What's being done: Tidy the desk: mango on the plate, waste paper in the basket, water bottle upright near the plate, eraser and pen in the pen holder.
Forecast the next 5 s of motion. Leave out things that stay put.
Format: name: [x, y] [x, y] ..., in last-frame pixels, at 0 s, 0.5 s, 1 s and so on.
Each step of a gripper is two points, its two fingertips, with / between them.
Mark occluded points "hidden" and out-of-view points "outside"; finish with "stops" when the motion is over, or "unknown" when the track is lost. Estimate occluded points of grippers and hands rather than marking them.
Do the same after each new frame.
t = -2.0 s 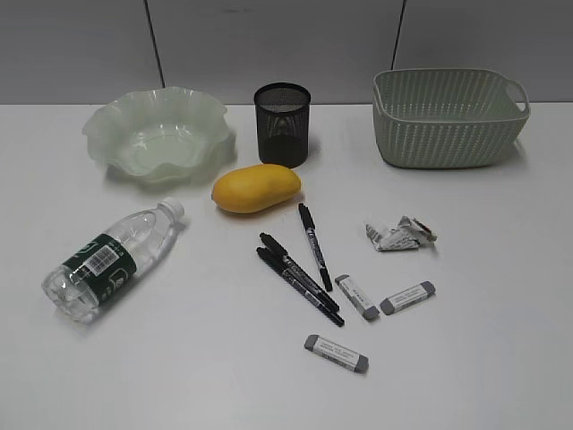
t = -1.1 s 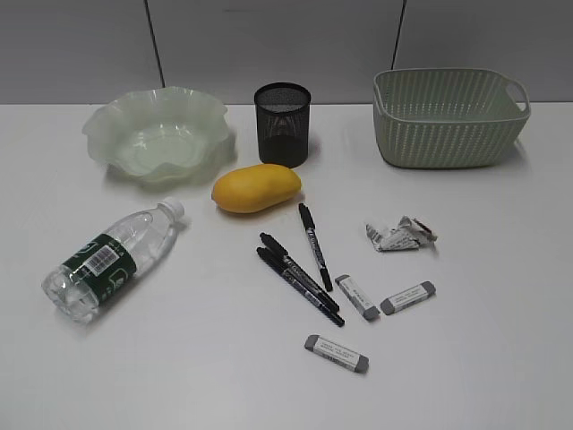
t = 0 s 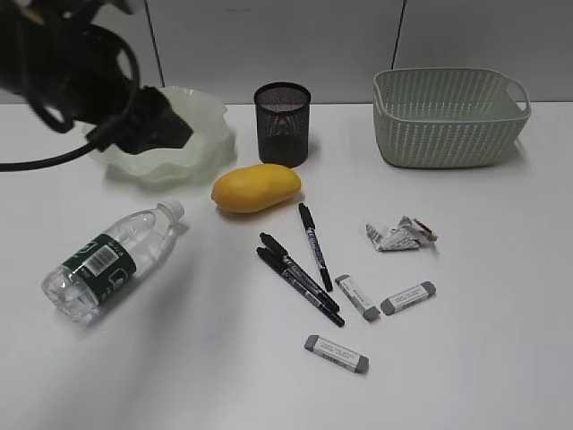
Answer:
yellow mango: [256, 188] [256, 188] [256, 188] [257, 187] [258, 188] [235, 148] [188, 66] [170, 93] [164, 114] [157, 119] [175, 133]
robot's left gripper: [142, 106]/[183, 138] [239, 145]/[264, 181] [254, 157]/[276, 193] [255, 164]/[277, 201] [252, 180]/[271, 215] [250, 157]/[269, 189] [181, 57]/[213, 81] [149, 93]/[182, 110] [153, 112]/[185, 128] [153, 109]/[186, 125] [139, 58]/[177, 77]

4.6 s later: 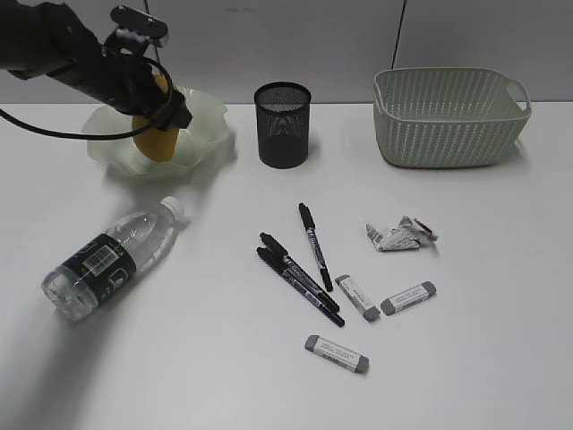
yellow mango: [156, 119] [178, 135] [185, 137] stops
crumpled waste paper: [400, 235] [400, 235] [400, 235] [400, 235] [400, 235] [400, 235] [406, 205] [413, 168] [427, 75] [444, 104] [443, 121]
robot's left gripper: [152, 105]/[185, 121] [139, 58]/[177, 77] [73, 1]/[104, 12] outside outside stops
robot's right gripper: outside outside outside outside outside outside [403, 216]/[434, 196] [422, 234]/[424, 233] [435, 59]/[436, 58] [427, 91]/[466, 83] [522, 94]/[571, 86]

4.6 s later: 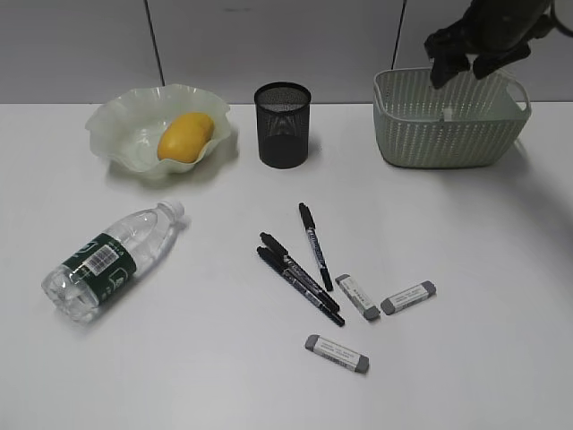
crumpled waste paper: [447, 119] [442, 122] [437, 125] stops
water bottle with green label: [112, 261] [112, 261] [112, 261] [112, 261] [112, 261] [112, 261] [112, 261] [107, 255] [107, 208] [84, 192] [82, 198]
robot's left gripper: outside outside outside outside [5, 197]/[57, 211] [104, 194]/[143, 213] [132, 207]/[166, 228] [135, 224]/[159, 239] [126, 170]/[151, 181] [65, 150]/[97, 158] [56, 166]/[89, 171]
robot's right gripper: [434, 80]/[472, 73] [556, 135]/outside outside stops

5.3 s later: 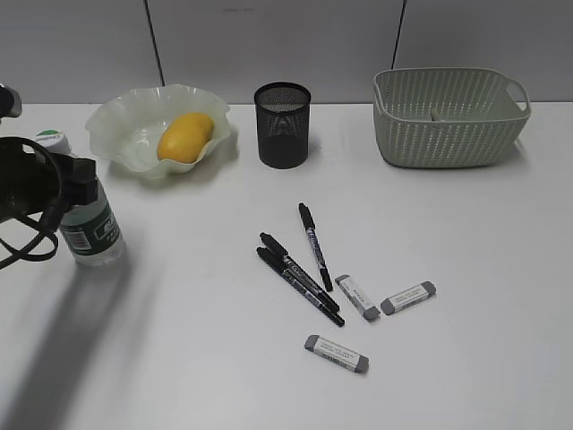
black marker pen: [315, 246] [315, 246] [315, 246] [315, 246] [315, 246] [315, 246] [315, 246] [315, 246] [315, 246] [320, 243] [299, 133]
grey and white eraser: [357, 297] [357, 297] [357, 297] [357, 297] [357, 297] [357, 297] [357, 297] [357, 297] [357, 297] [375, 292] [382, 290]
robot's left gripper: [55, 167]/[88, 170] [45, 163]/[95, 168] outside/[38, 91] outside stops
robot's right gripper: outside outside outside outside outside outside [405, 198]/[442, 192] [302, 217]/[334, 210] [297, 234]/[325, 224] [306, 237]/[312, 234] [280, 67]/[287, 65]

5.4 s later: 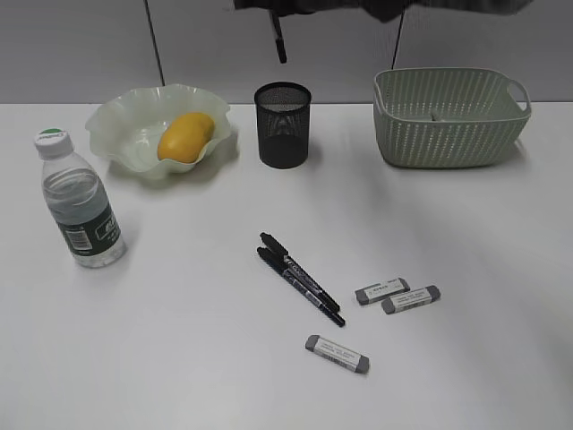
black marker pen: [276, 23] [270, 41] [282, 94] [285, 119] stops
robot's left gripper: outside outside outside outside outside outside outside [188, 204]/[223, 194] [270, 246]/[300, 230] [276, 283]/[297, 263] [273, 286]/[293, 271]
robot's right gripper: outside [263, 9]/[269, 8] [258, 42]/[290, 35] [359, 71]/[400, 56] outside outside stops

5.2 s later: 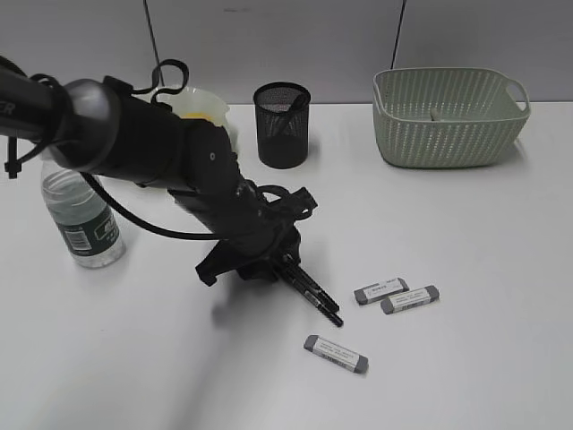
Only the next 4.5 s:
black marker pen: [299, 271] [305, 269] [310, 267] [314, 266] [316, 265] [316, 265] [316, 265] [316, 265] [312, 265] [317, 265]
black marker pen: [300, 286] [299, 280] [300, 276] [304, 277] [305, 278] [305, 278] [305, 278] [305, 278] [273, 286] [273, 286]
robot's left gripper: [275, 276]/[294, 261] [279, 242]/[298, 231] [277, 232]/[297, 222] [290, 237]/[308, 226] [276, 248]/[297, 240] [309, 227]/[330, 220] [311, 231]/[332, 223] [308, 241]/[329, 233] [287, 254]/[309, 249] [256, 245]/[283, 240]

